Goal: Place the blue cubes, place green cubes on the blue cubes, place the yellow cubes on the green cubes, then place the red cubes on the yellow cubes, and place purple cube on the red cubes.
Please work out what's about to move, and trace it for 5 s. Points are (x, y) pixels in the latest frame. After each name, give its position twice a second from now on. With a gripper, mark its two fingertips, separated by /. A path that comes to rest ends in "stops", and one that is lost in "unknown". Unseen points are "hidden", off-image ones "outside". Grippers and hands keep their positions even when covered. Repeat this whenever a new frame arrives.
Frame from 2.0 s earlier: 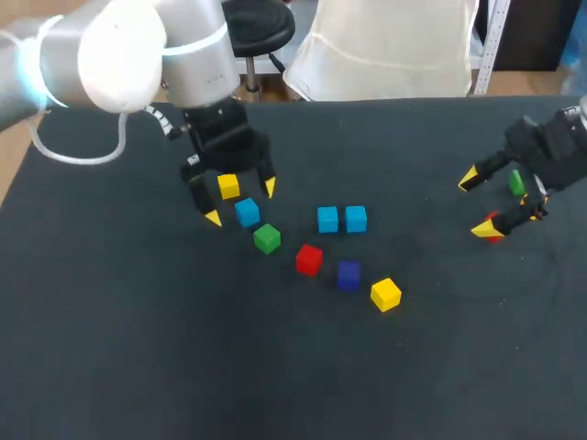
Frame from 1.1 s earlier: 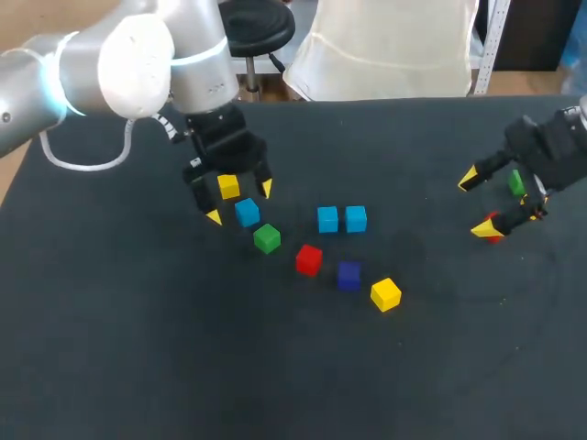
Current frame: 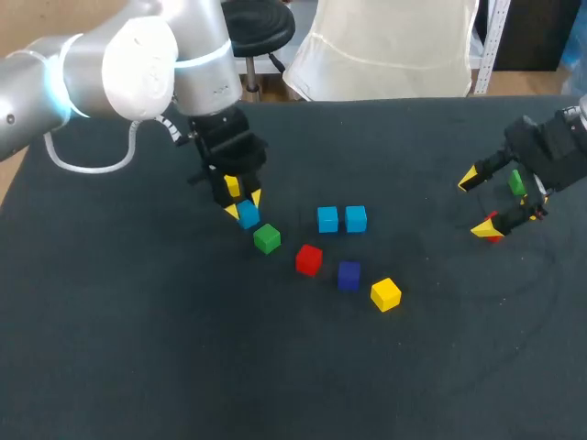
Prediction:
light blue cube: (248, 214) (271, 214) (289, 215) (295, 215) (292, 222) (292, 218) (295, 219) (297, 221) stops
robot's left gripper: (254, 207)/(240, 215) (274, 206)/(264, 217) (290, 207)/(284, 218) (298, 207)/(294, 219) (290, 213)/(287, 226) (290, 213)/(287, 225) (293, 211)/(291, 224) (292, 214)/(292, 227) (298, 214)/(298, 227) (297, 210)/(297, 223) (294, 210)/(294, 222)

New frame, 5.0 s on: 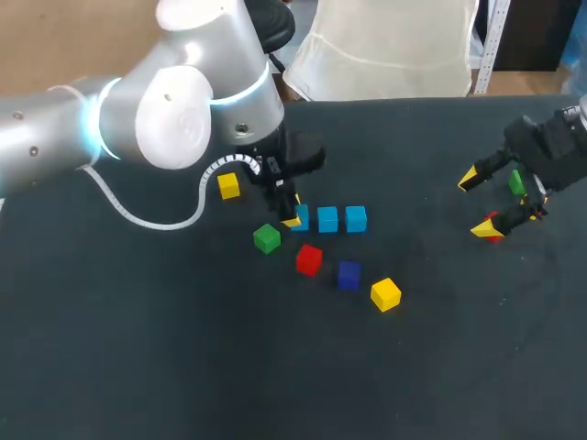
robot's left gripper: (294, 210)/(294, 223) (294, 211)/(294, 223) (295, 201)/(294, 235) (286, 190)/(286, 228) (285, 192)/(284, 230) (285, 196)/(284, 225) (285, 206)/(285, 215) (287, 198)/(284, 235) (300, 197)/(298, 232) (294, 197)/(292, 231) (295, 210)/(294, 222)

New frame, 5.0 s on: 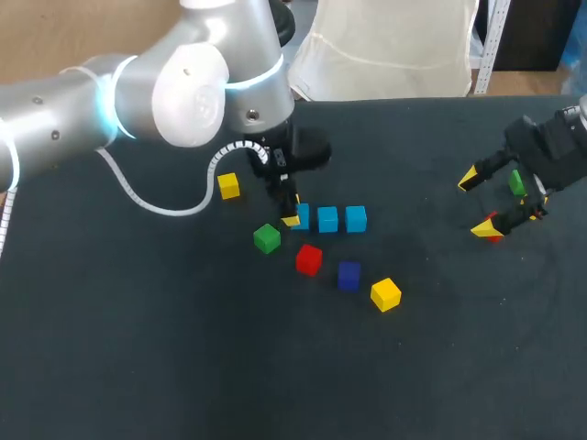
robot's left gripper: (295, 210)/(294, 222) (293, 214)/(292, 226) (293, 215)/(293, 227) (292, 207)/(293, 237) (295, 200)/(295, 235) (262, 178)/(264, 215) (236, 184)/(238, 223) (233, 188)/(233, 227) (246, 197)/(235, 238) (274, 201)/(247, 237) (276, 204)/(243, 234)

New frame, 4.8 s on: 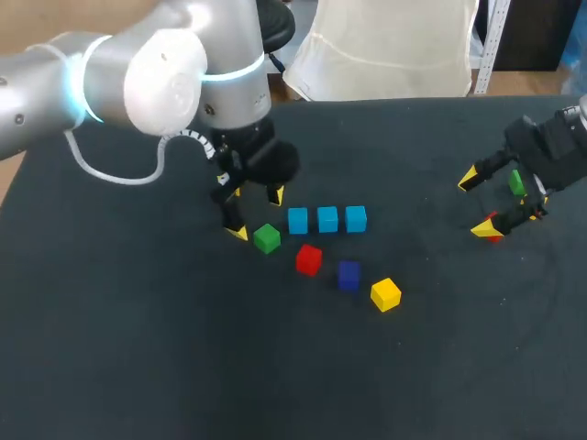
green cube: (267, 238) (267, 238) (267, 238) (268, 239) (272, 218) (286, 207) (302, 200) (312, 197) (313, 203) stops
robot's left gripper: (276, 204)/(246, 236) (279, 215)/(244, 244) (273, 223)/(247, 247) (269, 230)/(257, 241) (269, 212)/(262, 225) (274, 191)/(273, 203) (293, 188)/(294, 200) (304, 193)/(305, 205) (304, 197)/(305, 209) (302, 201)/(304, 212) (301, 202)/(303, 213)

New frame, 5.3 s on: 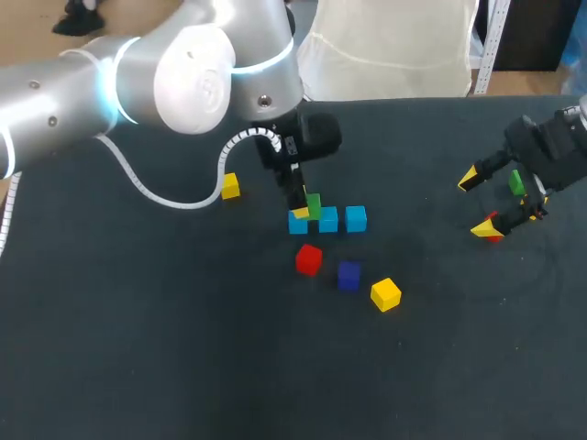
robot's left gripper: (302, 202)/(303, 214) (302, 201)/(304, 215) (303, 199)/(304, 214) (305, 199)/(306, 213) (305, 198)/(306, 216) (300, 186)/(303, 220) (263, 180)/(268, 214) (236, 189)/(234, 226) (228, 192)/(228, 232) stops
robot's right gripper: (475, 231)/(463, 189) (475, 231)/(463, 189) (475, 231)/(463, 189) (475, 231)/(463, 189) (475, 231)/(463, 189) (475, 231)/(463, 189) (475, 231)/(463, 189) (475, 231)/(463, 189) (475, 231)/(463, 189) (475, 231)/(463, 189) (511, 190)/(500, 145)

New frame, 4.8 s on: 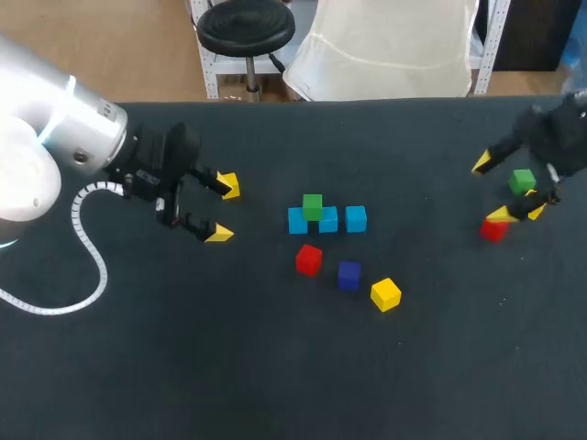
green cube: (522, 181) (522, 181) (522, 181) (522, 181) (522, 181) (521, 181) (519, 177) (517, 171) (488, 171) (453, 173) (432, 174)
robot's right gripper: (492, 216)/(479, 171) (541, 170)/(532, 126) (556, 175)/(544, 134) (554, 187)/(541, 147) (538, 190)/(524, 150) (531, 189)/(518, 156) (528, 180)/(523, 167) (528, 176)/(523, 163) (496, 172)/(494, 158) (462, 173)/(463, 157) (426, 182)/(427, 166)

